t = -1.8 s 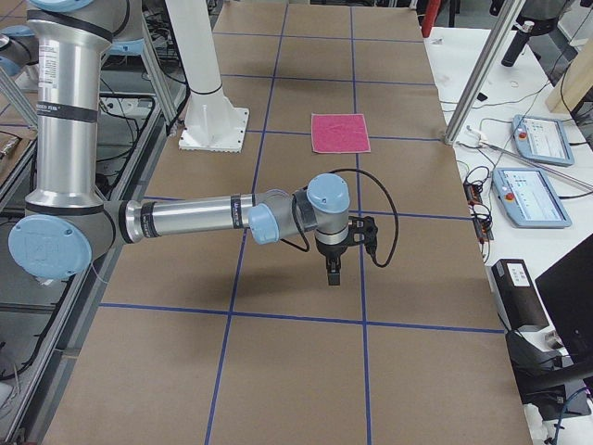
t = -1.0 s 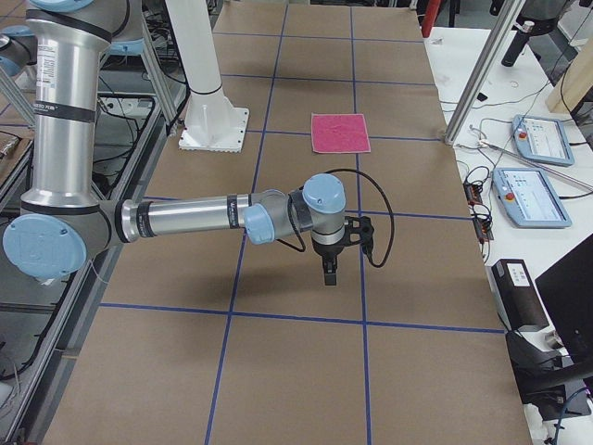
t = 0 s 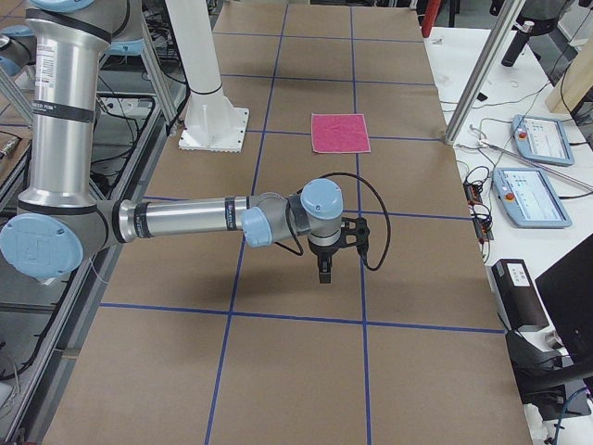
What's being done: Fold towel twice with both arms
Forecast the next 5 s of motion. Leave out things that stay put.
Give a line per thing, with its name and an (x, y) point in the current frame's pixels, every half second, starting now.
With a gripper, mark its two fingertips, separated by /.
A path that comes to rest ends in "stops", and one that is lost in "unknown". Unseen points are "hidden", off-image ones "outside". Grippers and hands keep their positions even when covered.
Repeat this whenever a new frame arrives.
robot's left gripper: outside/(321, 4) outside/(322, 4) (325, 2)/(327, 7) (328, 9)/(331, 13) (331, 23)/(336, 27) (329, 49)/(337, 54) (325, 60)/(334, 64) stops
robot's right gripper: (324, 247)/(325, 277) (324, 230)/(323, 258) (334, 186)/(329, 210) (329, 149)/(320, 169) (325, 139)/(315, 155) (325, 138)/(315, 152) (324, 144)/(315, 155) (323, 146)/(315, 155) (321, 145)/(314, 154) (320, 146)/(313, 153) (318, 150)/(317, 150)

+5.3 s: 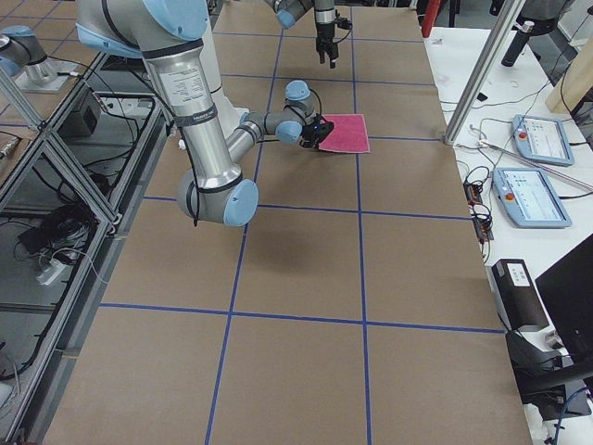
robot's left gripper: (323, 65)/(332, 70) (314, 82)/(324, 87) (309, 98)/(318, 104) (308, 108)/(316, 113) (308, 111)/(315, 116) (309, 113)/(314, 117) (309, 114)/(313, 117) (311, 115)/(312, 116) (311, 115)/(311, 115) (321, 111)/(321, 111) (340, 105)/(340, 105)
robot's right gripper: (317, 147)/(317, 147) (311, 144)/(311, 144) (307, 142)/(307, 143) (306, 142)/(306, 142) (306, 142)/(306, 142) (306, 142)/(306, 142) (306, 142)/(306, 142) (306, 142)/(306, 142) (307, 140)/(307, 140) (310, 136)/(310, 136) (328, 135)/(328, 135)

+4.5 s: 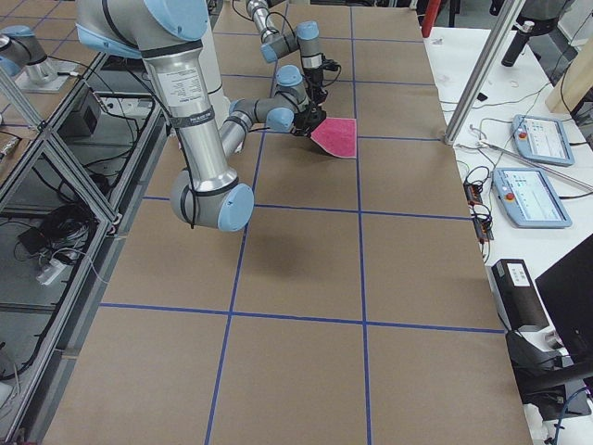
pink and grey towel: (333, 134) (337, 134) (341, 134) (343, 134) (345, 134) stops
robot's left gripper: (320, 112)/(320, 112) (339, 105)/(339, 105) (348, 108)/(348, 108) (350, 110)/(350, 110) (352, 112)/(352, 112) (351, 108)/(360, 110) (349, 103)/(364, 106) (348, 102)/(363, 104) stops
robot's right gripper: (309, 136)/(309, 136) (328, 135)/(328, 135) (345, 136)/(344, 136) (351, 138)/(351, 138) (356, 139)/(353, 141) (364, 133)/(351, 142) (365, 131)/(347, 143) (354, 137)/(338, 150) (349, 141)/(335, 154) stops

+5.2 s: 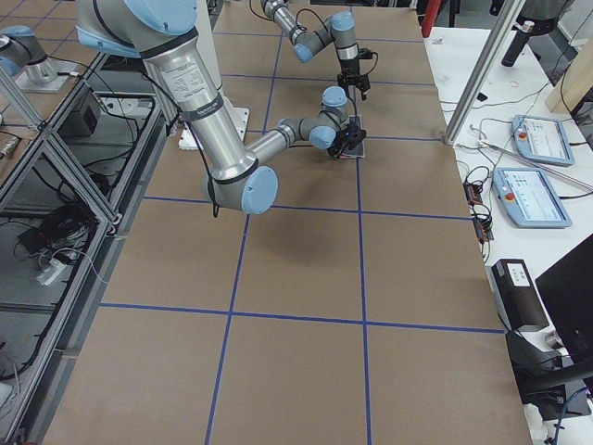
robot's right gripper: (351, 145)/(338, 157) (350, 147)/(339, 156) (344, 150)/(343, 151) (341, 142)/(339, 144) (334, 142)/(332, 144) (344, 144)/(336, 152) (347, 150)/(338, 157) (348, 150)/(341, 157) (345, 153)/(344, 153) (341, 146)/(341, 146) (325, 138)/(325, 138)

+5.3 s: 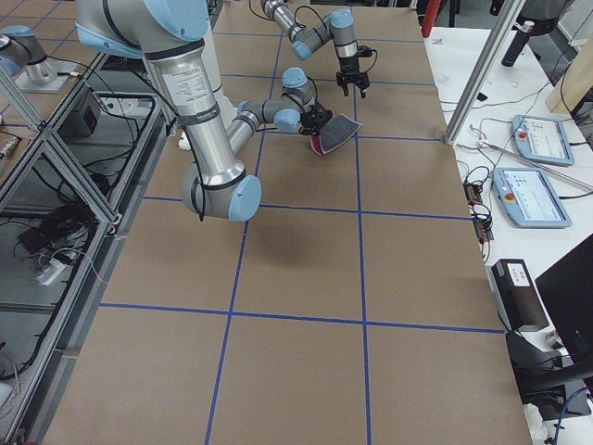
pink and grey towel: (335, 133) (329, 133) (323, 131) (318, 129) stops
robot's left gripper: (347, 97)/(363, 99) (347, 97)/(363, 99) (346, 94)/(361, 96) (342, 89)/(357, 91) (340, 86)/(355, 88) (338, 86)/(353, 88) (326, 94)/(340, 98) (304, 107)/(316, 111) (296, 114)/(305, 117) (289, 118)/(296, 121) (289, 121)/(292, 122)
robot's right gripper: (318, 135)/(318, 135) (311, 132)/(311, 132) (303, 125)/(303, 125) (299, 119)/(299, 119) (298, 116)/(297, 117) (305, 112)/(297, 121) (323, 114)/(309, 130) (332, 117)/(318, 132) stops

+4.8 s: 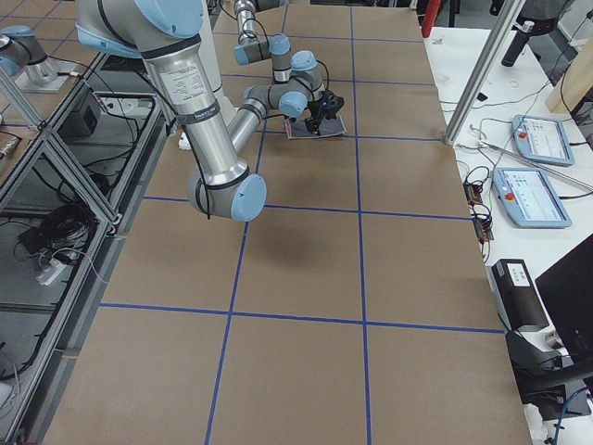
robot's left gripper: (287, 119)/(294, 122) (291, 121)/(292, 121) (292, 111)/(292, 111) (289, 108)/(292, 109) (286, 102)/(296, 107) (289, 101)/(297, 105) (293, 103)/(301, 104) (294, 106)/(303, 106) (294, 109)/(303, 108) (294, 110)/(302, 110) (295, 112)/(299, 112)

